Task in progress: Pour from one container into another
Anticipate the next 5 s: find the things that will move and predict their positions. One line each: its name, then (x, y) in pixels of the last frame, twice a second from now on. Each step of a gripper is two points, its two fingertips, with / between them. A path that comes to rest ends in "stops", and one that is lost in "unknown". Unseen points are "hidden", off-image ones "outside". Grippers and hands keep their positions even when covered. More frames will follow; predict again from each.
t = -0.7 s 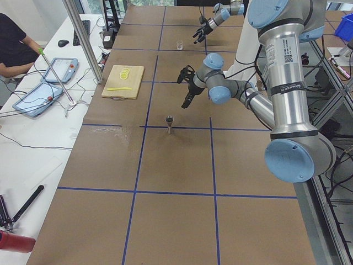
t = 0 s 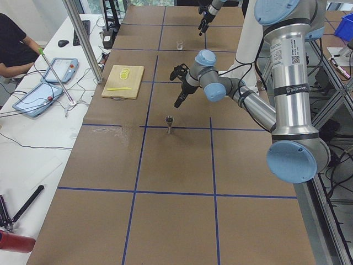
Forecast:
robot's left gripper: (176, 107)/(184, 97) (165, 109)/(175, 99) (149, 123)/(159, 113) (131, 147)/(142, 133) (132, 159)/(142, 144) (142, 185)/(149, 167) (143, 192)/(150, 174) (143, 197)/(150, 177) stops
robot's right gripper: (199, 36)/(199, 31) (194, 27)/(193, 22) (187, 14)/(185, 9) (182, 7)/(181, 2) (180, 6)/(178, 1) (180, 7)/(179, 2) (179, 6)/(179, 1) (180, 5)/(180, 1) (179, 5)/(180, 0) (176, 5)/(177, 1) (175, 5)/(176, 2)

